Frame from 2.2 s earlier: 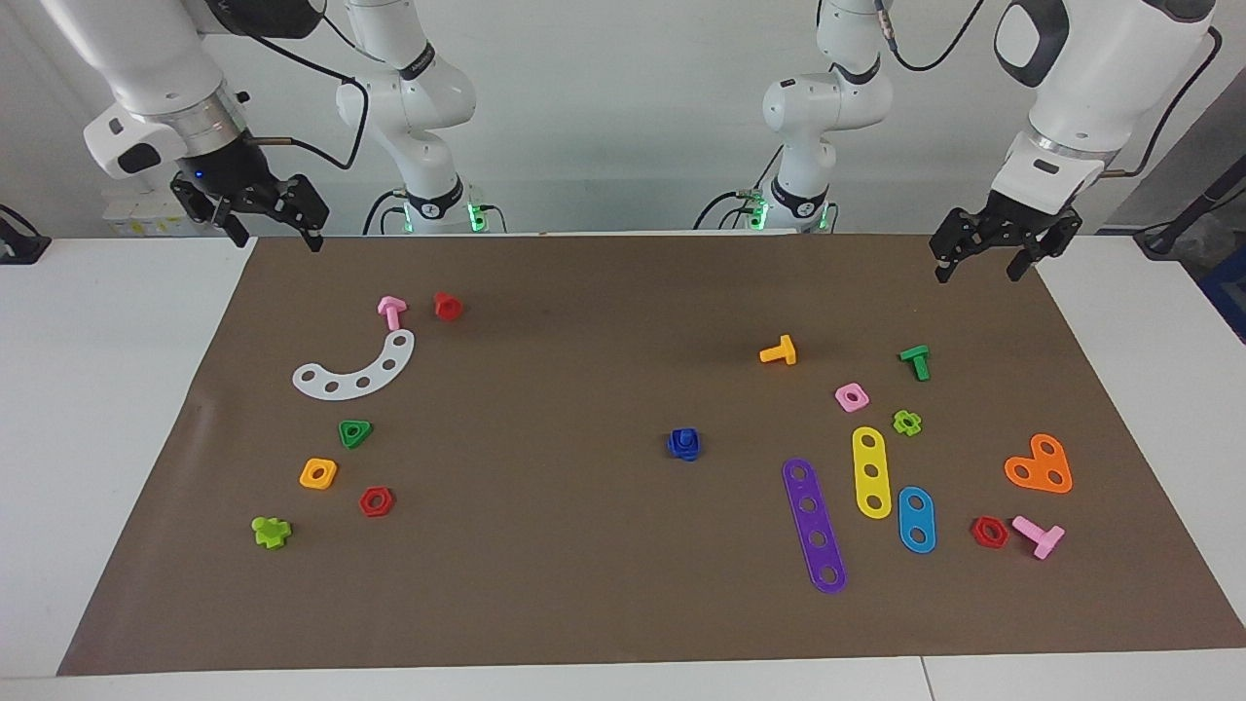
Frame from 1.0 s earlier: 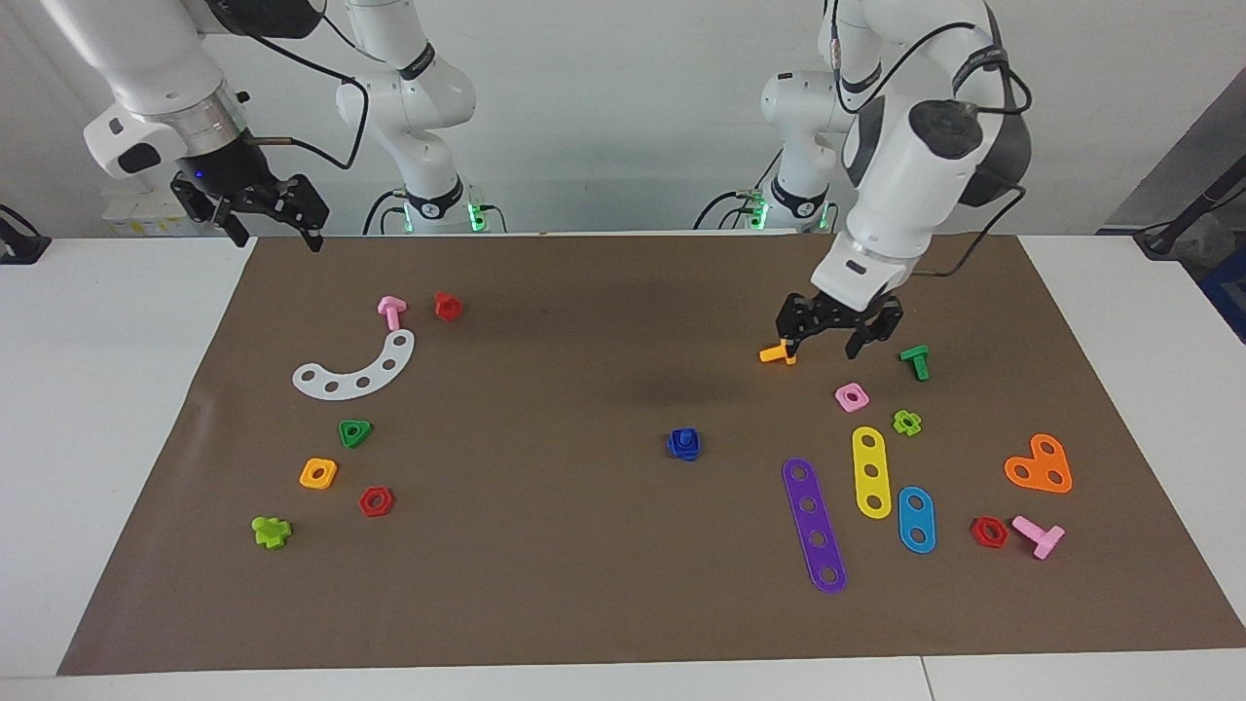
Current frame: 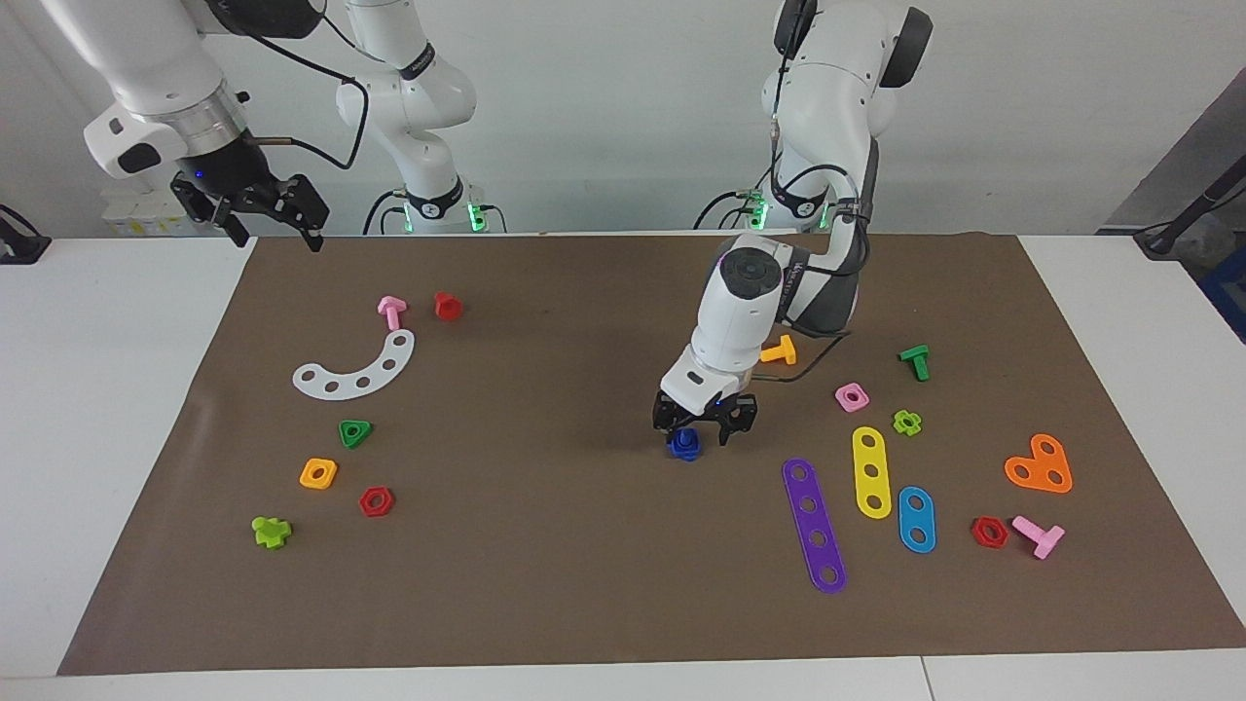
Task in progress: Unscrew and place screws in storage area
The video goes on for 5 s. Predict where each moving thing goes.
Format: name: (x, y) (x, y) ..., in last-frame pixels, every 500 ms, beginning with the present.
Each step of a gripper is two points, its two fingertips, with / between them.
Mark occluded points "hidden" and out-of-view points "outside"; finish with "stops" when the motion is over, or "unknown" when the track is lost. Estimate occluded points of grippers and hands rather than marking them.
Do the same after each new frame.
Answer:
blue square nut: (683, 440) (684, 440) (685, 440) (688, 440) (689, 440) (691, 437) (699, 433) (741, 425) (786, 416) stops
robot's left gripper: (671, 439)/(721, 440) (670, 449)/(716, 451) (671, 449)/(710, 451) (673, 446)/(706, 448) (675, 447)/(702, 448) (677, 442)/(703, 442) (681, 436)/(709, 434) (727, 438)/(755, 434) (785, 413)/(812, 413) (773, 414)/(799, 414) (773, 412)/(800, 414)

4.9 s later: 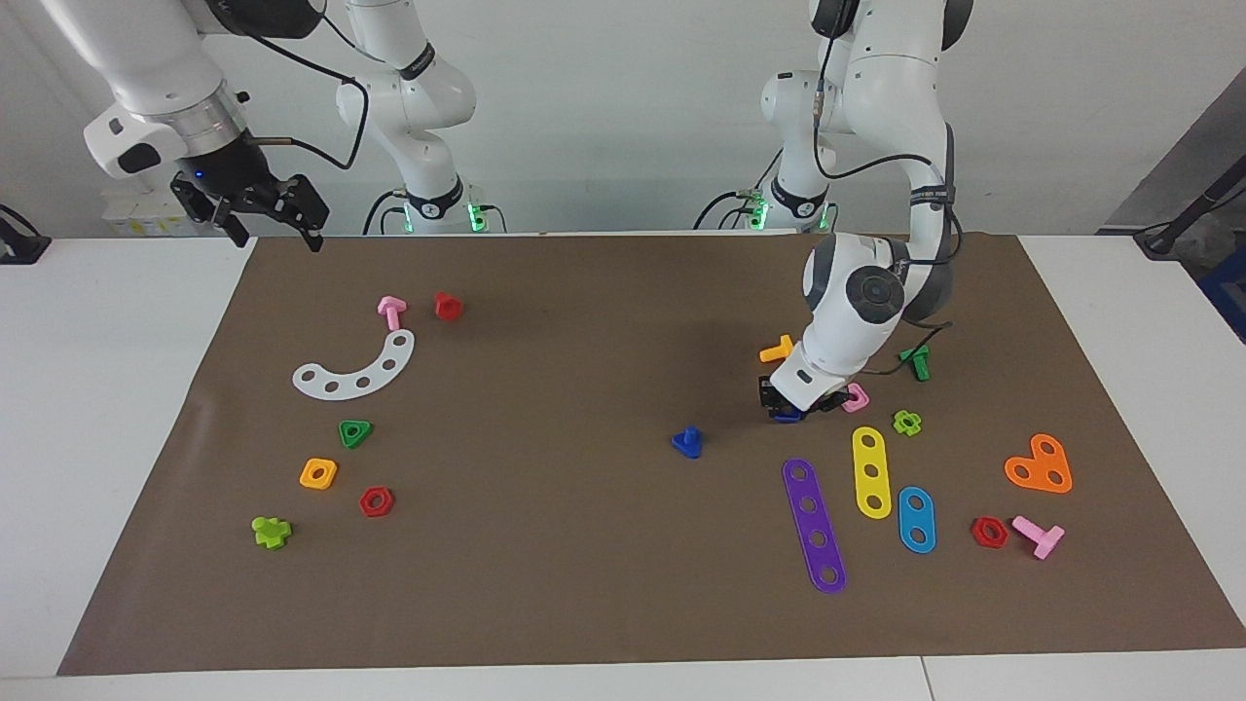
blue triangle-head screw: (687, 442) (687, 442) (687, 442) (687, 442) (687, 442) (687, 442) (687, 442) (687, 442) (688, 441) (650, 442) (504, 430)
robot's left gripper: (774, 412)/(800, 414) (765, 411)/(815, 415) (830, 391)/(883, 391) (889, 348)/(944, 347) (937, 301)/(998, 298) (940, 285)/(1005, 282) (935, 288)/(1000, 286) (933, 289)/(998, 286) (932, 289)/(997, 287) (924, 289)/(989, 288) (918, 290)/(984, 288)
robot's right gripper: (245, 241)/(314, 246) (245, 241)/(314, 246) (245, 241)/(314, 245) (382, 270)/(451, 269) (607, 383)/(665, 381) (664, 424)/(719, 420) (668, 435)/(708, 429) (676, 436)/(709, 430) (678, 440)/(706, 435) (676, 445)/(687, 443) (487, 426)/(501, 425)

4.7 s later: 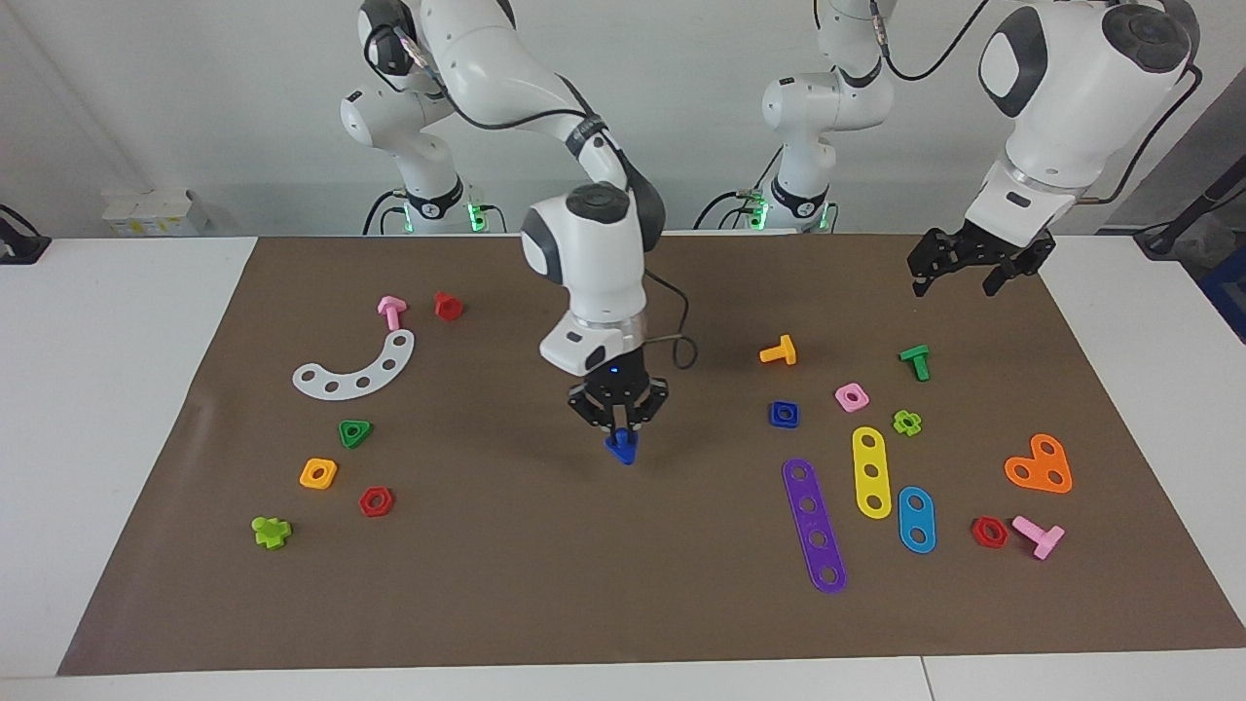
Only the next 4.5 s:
blue triangle-head screw: (621, 444) (406, 419) (394, 430) stops
robot's right gripper: (617, 442)/(629, 441) (398, 418)/(411, 416) (378, 425)/(390, 424) (383, 437)/(394, 435) (364, 435)/(406, 431) (281, 348)/(344, 347) (238, 260)/(305, 262) (249, 263)/(318, 264) (260, 257)/(328, 260) (259, 256)/(327, 260)

